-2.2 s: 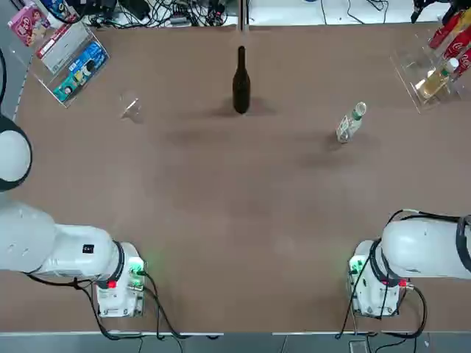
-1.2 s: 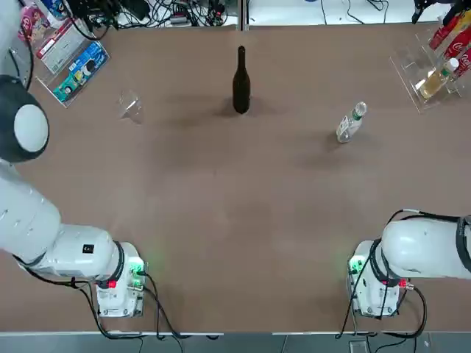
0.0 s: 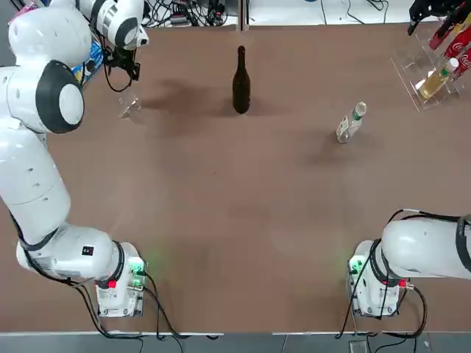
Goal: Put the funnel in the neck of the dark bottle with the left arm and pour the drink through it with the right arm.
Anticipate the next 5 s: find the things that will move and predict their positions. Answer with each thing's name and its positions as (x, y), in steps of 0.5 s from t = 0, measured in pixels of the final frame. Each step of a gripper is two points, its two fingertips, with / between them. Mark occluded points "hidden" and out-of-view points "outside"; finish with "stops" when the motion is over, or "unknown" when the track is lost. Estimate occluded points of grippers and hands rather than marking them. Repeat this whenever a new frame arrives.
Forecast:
clear funnel: (130, 107) (131, 107) (132, 107) (135, 103) (151, 76) (177, 38) (208, 19) (234, 18) (244, 24) (243, 27) (241, 29)
left gripper: (136, 79)/(110, 72) (136, 85)/(118, 81) (137, 92)/(125, 90) (139, 91)/(133, 92) (149, 63)/(143, 65) (169, 24)/(162, 29) (201, 8)/(195, 12) (227, 7)/(223, 12) (239, 11)/(234, 17) (238, 13)/(233, 19) (238, 15)/(233, 21)
right gripper: (409, 33)/(438, 37) (419, 38)/(441, 40) (430, 43)/(444, 43) (437, 49)/(443, 51) (427, 60)/(427, 76) (408, 77)/(412, 97) (389, 90)/(396, 112) (378, 105)/(383, 128) (371, 112)/(375, 135) (364, 114)/(366, 137) (357, 117)/(358, 138)

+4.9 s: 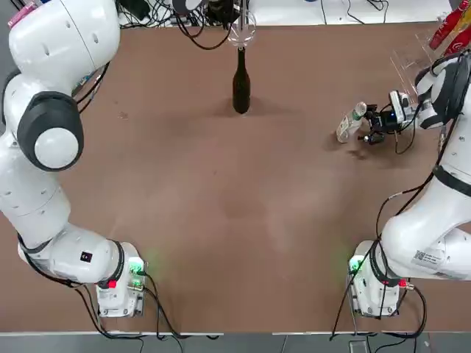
clear plastic drink bottle: (350, 124) (350, 124) (350, 123) (350, 123) (350, 123) (350, 122) (350, 122) (356, 113) (370, 92) (379, 69) (378, 50)
left gripper: (238, 15)/(233, 21) (238, 15)/(233, 21) (238, 15)/(230, 23) (239, 16)/(226, 25) (240, 16)/(222, 28) outside outside (197, 19)/(181, 34) (202, 41)/(187, 49) (204, 64)/(195, 62) (215, 74)/(210, 73)
right gripper: (358, 116)/(359, 138) (352, 118)/(354, 138) (349, 119)/(350, 137) (348, 119)/(348, 135) (346, 120)/(346, 133) (345, 120)/(345, 132) (345, 120)/(345, 131) (351, 111)/(351, 123) (365, 91)/(364, 102) (374, 71)/(375, 82) (373, 55)/(375, 63)

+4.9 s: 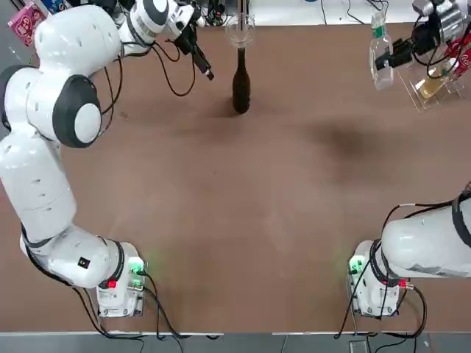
clear plastic drink bottle: (380, 53) (368, 38) (342, 36) (319, 36) (294, 44) (288, 47) (278, 49) (270, 51) (262, 49) (256, 57) (250, 65)
left gripper: (212, 77)/(208, 72) (225, 63)/(222, 76) (231, 52)/(226, 70) (236, 40)/(230, 62) (238, 35)/(233, 58) (241, 35)/(236, 60) (243, 37)/(239, 60) (245, 41)/(240, 60) (245, 45)/(241, 57) stops
right gripper: (376, 59)/(378, 67) (363, 41)/(364, 49) (334, 37)/(336, 45) (310, 38)/(312, 46) (284, 47)/(287, 56) (278, 49)/(280, 57) (268, 51)/(271, 60) (261, 53)/(263, 62) (253, 48)/(255, 56) (247, 54)/(256, 62) (241, 61)/(258, 68)

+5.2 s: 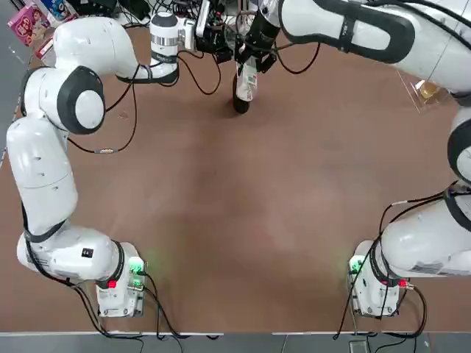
clear plastic drink bottle: (247, 68) (244, 64) (242, 63) (241, 61) (240, 60) (239, 59) (238, 58) (238, 58) (242, 57) (251, 53) (273, 38)
right gripper: (238, 63)/(259, 71) (235, 59)/(257, 66) (233, 57)/(255, 65) (232, 55)/(253, 64) (231, 54)/(252, 63) (230, 53)/(250, 62) (230, 52)/(249, 61) (230, 52)/(249, 61) (233, 53)/(253, 60) (241, 49)/(262, 52) (264, 38)/(283, 36)

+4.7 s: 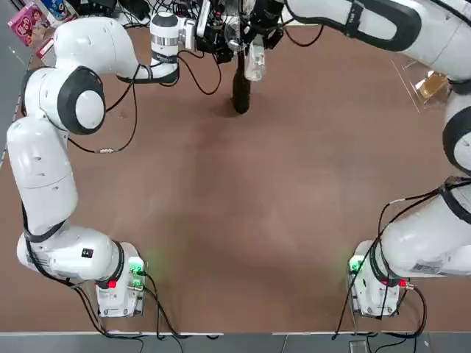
clear plastic drink bottle: (255, 50) (285, 30) (315, 14) (346, 8) (368, 19) (370, 46) (358, 86) (358, 107) (356, 111) (353, 110) (351, 110)
left gripper: (244, 46)/(241, 57) (239, 40)/(233, 60) (220, 33)/(213, 58) (180, 25)/(175, 48) (149, 10)/(148, 29) (118, 6)/(119, 21) (93, 3)/(93, 18) (76, 4)/(74, 18) (67, 7)/(62, 19) (65, 8)/(57, 19) (68, 3)/(62, 15)
right gripper: (246, 47)/(266, 48) (276, 32)/(295, 28) (307, 18)/(324, 11) (339, 12)/(350, 4) (364, 26)/(364, 15) (366, 60)/(366, 46) (352, 98)/(354, 86) (352, 116)/(353, 104) (350, 119)/(351, 108) (347, 118)/(349, 107) (345, 118)/(346, 107)

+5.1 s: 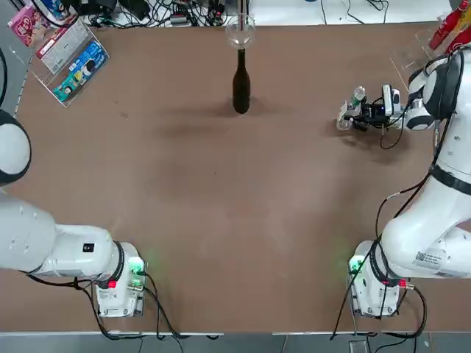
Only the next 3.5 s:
right gripper: (344, 118)/(346, 107) (345, 119)/(347, 105) (348, 122)/(349, 103) (361, 118)/(361, 98) (380, 108)/(378, 92) (400, 88)/(393, 76) (421, 52)/(405, 46) (437, 24)/(415, 22)

